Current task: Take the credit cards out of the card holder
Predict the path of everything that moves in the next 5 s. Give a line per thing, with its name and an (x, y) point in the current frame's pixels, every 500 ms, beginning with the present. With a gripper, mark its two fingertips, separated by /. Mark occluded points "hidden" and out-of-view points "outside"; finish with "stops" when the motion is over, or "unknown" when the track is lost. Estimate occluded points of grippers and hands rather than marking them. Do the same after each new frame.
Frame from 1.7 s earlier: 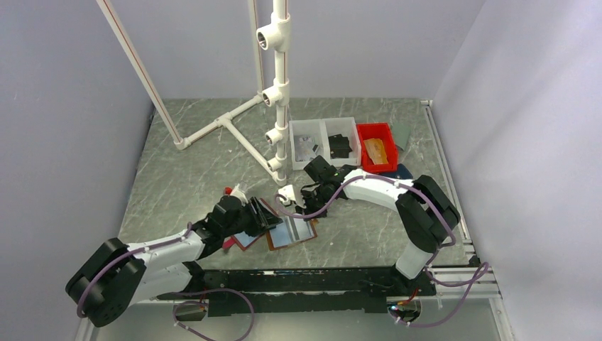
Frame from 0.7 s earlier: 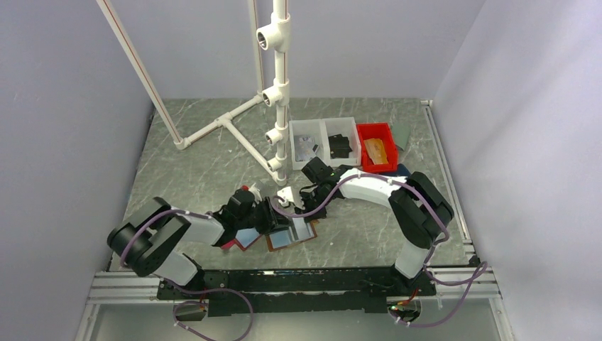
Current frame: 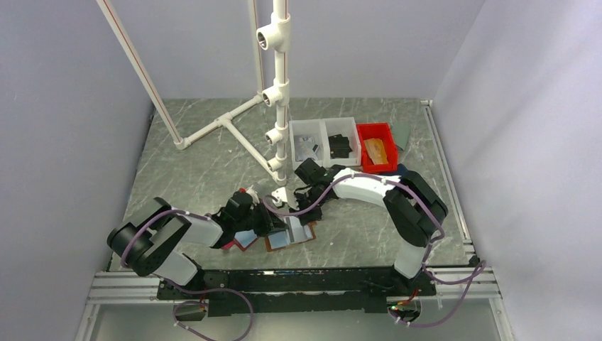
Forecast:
silver card with black stripe: (296, 229) (296, 229) (296, 229) (296, 229) (297, 229) (300, 227) (300, 224) (299, 225) (296, 225) (286, 228) (284, 226)
robot's left gripper: (287, 227)/(288, 226) (287, 226)/(287, 226) (280, 221)/(281, 221) (285, 230)/(289, 227) (289, 228)/(292, 225) (292, 225)/(292, 225) (291, 225)/(291, 225) (292, 225)/(293, 224) (288, 225)/(288, 225) (279, 229)/(279, 229) (276, 228)/(276, 228)

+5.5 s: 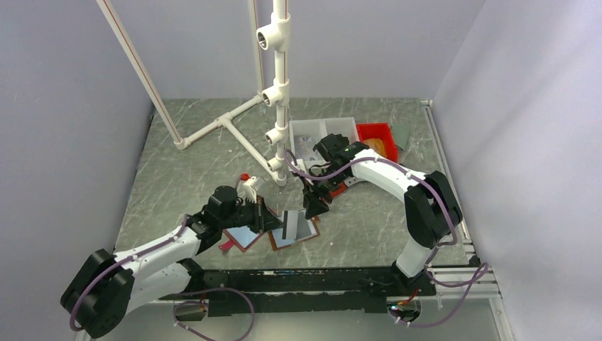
silver card with black stripe: (291, 224) (298, 226) (303, 226) (314, 215) (321, 200) (325, 188) (323, 169) (318, 148) (314, 141) (310, 137) (307, 135)
robot's left gripper: (283, 225)/(283, 225) (293, 226)/(293, 226) (284, 216)/(291, 220) (273, 213)/(287, 220) (267, 215)/(284, 219) (265, 218)/(282, 220) stops
robot's right gripper: (306, 218)/(303, 207) (303, 222)/(301, 216) (305, 220)/(305, 220) (317, 210)/(317, 210) (324, 196)/(324, 196) (328, 184)/(328, 184) (328, 169)/(328, 169) (324, 144)/(324, 144) (317, 136)/(317, 136) (313, 135)/(313, 135) (309, 130)/(309, 130)

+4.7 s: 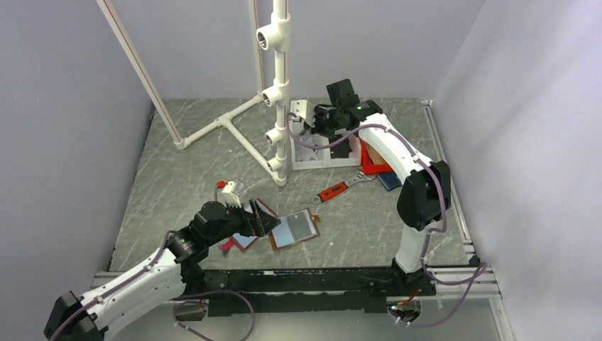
robot's left gripper: (262, 218)/(279, 220) (261, 219)/(278, 220) (261, 219)/(278, 220) (261, 220)/(279, 220) (262, 220)/(279, 220) (270, 223)/(285, 223) (280, 227)/(294, 223) (285, 234)/(296, 231) (285, 234)/(295, 232) (287, 233)/(297, 231) (289, 232)/(299, 228)
robot's right gripper: (311, 131)/(311, 131) (309, 125)/(309, 125) (310, 132)/(310, 132) (310, 133)/(310, 133) (312, 157)/(313, 150) (316, 181)/(317, 174) (307, 218)/(307, 216) (307, 222)/(307, 221) (309, 222)/(308, 222) (307, 221)/(307, 221) (303, 223)/(303, 222)

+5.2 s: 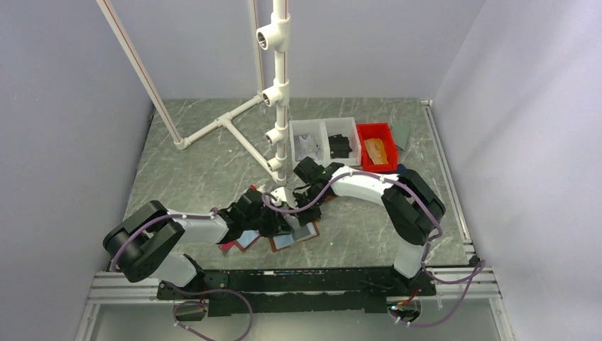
robot's right gripper: (301, 225)/(301, 225) (301, 223)/(301, 221) (303, 217)/(303, 212) stops

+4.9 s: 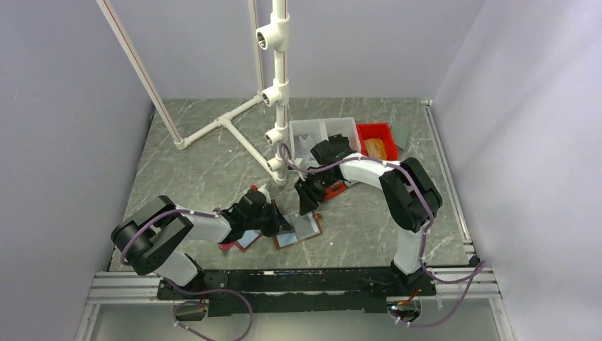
brown card holder: (297, 230) (297, 230) (297, 230) (292, 233) (291, 234) (290, 234) (286, 238) stops
black card: (301, 226) (301, 226) (298, 226) (295, 228) (293, 229) (293, 229) (290, 233) (289, 234) stops
robot's left gripper: (293, 229)/(293, 229) (293, 229)/(293, 229) (291, 230)/(295, 228) (287, 232)/(298, 226) (286, 233)/(297, 228) (285, 233)/(296, 229) (282, 237)/(294, 231) (280, 238)/(292, 233) (280, 238)/(291, 234) (279, 237)/(286, 235) (273, 241)/(281, 238)
robot's right gripper: (300, 214)/(303, 209) (299, 212)/(301, 209) (298, 217)/(299, 214) (296, 219)/(297, 216) (292, 224)/(292, 223) (289, 226)/(289, 225) (285, 229)/(285, 228) (283, 231)/(283, 229) (282, 233)/(282, 230) stops

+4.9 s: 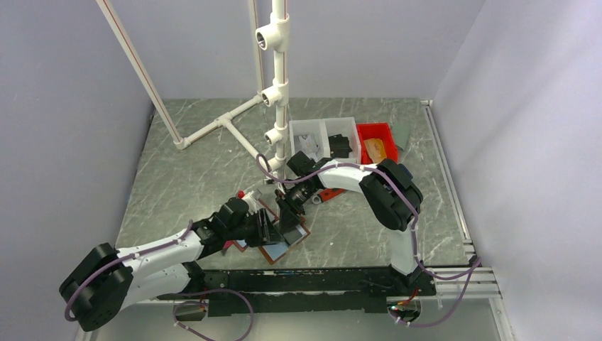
brown card holder: (283, 239) (283, 239) (283, 239) (285, 236) (288, 229) (289, 225) (291, 224) (290, 225) (286, 226) (279, 235) (280, 236)
black card: (286, 235) (278, 240) (276, 240) (277, 238) (285, 228) (292, 223) (297, 222) (296, 223) (296, 223) (307, 214) (321, 199)
robot's left gripper: (275, 240)/(282, 238) (268, 241)/(275, 237) (270, 238)/(270, 238) (274, 235)/(274, 235) (281, 227)/(281, 227) (285, 224)/(285, 224) (287, 222)/(287, 222) (282, 221)/(284, 223) (279, 224)/(279, 224) (276, 227)/(276, 227) (275, 231)/(275, 231)
robot's right gripper: (280, 234)/(279, 228) (282, 241)/(281, 236) (286, 241)/(285, 236) (297, 233)/(295, 226) (298, 229)/(296, 223) (297, 225)/(296, 220) (294, 222)/(293, 221) (293, 222)/(293, 222) (297, 222)/(297, 222) (312, 212)/(312, 212) (332, 190)/(332, 190)

